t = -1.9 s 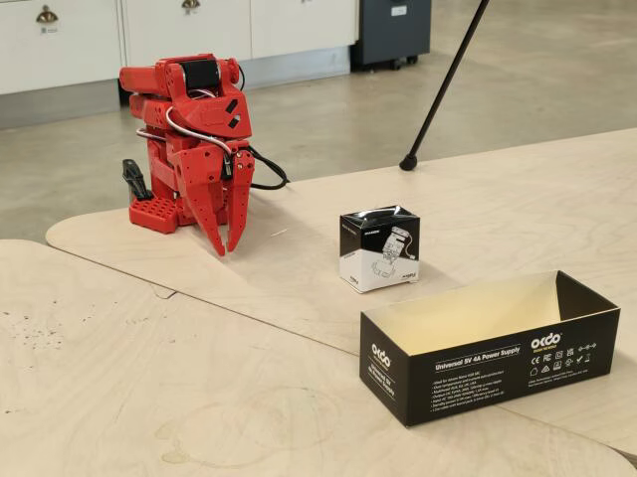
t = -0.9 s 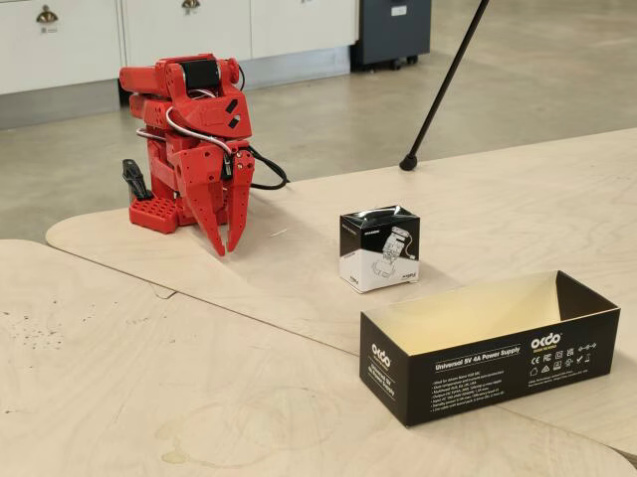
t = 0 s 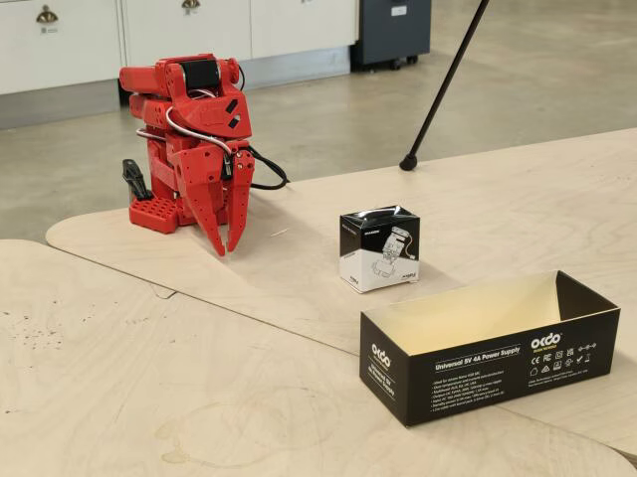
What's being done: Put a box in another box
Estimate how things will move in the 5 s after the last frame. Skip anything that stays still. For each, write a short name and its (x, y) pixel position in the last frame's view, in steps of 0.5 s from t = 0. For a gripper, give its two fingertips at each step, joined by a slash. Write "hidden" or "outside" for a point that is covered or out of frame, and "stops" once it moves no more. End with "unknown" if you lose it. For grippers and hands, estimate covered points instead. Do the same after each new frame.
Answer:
red robot gripper: (222, 254)/(230, 250) (222, 254)/(230, 250) (223, 254)/(230, 250) (225, 254)/(233, 250) (224, 244)/(241, 237) (242, 200)/(271, 186) (297, 125)/(322, 105) (344, 83)/(368, 63) (362, 162)/(394, 165) (376, 210)/(414, 220) (359, 244)/(392, 258)

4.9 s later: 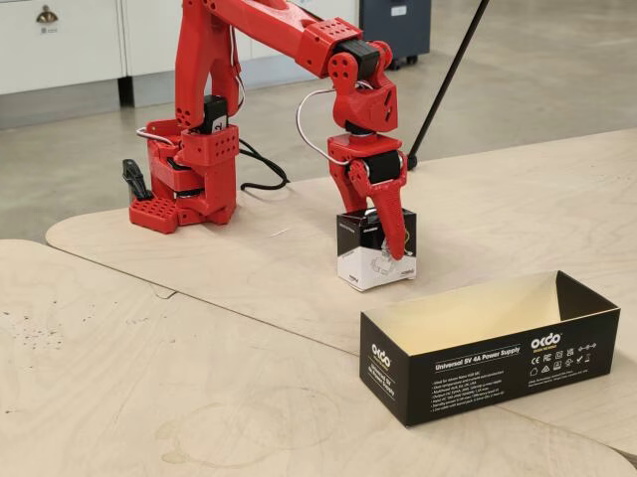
small black and white box: (376, 247) (367, 225) (402, 145) (453, 162) (485, 190) (495, 242) (498, 269) (501, 305) stops
red robot gripper: (362, 244)/(398, 258) (354, 222)/(381, 236) (380, 143)/(419, 150) (428, 163)/(474, 162) (455, 195)/(508, 184) (463, 247)/(520, 234) (464, 260)/(525, 234) (462, 266)/(527, 207) (367, 252)/(420, 216) (273, 237)/(312, 226) (246, 244)/(269, 239)

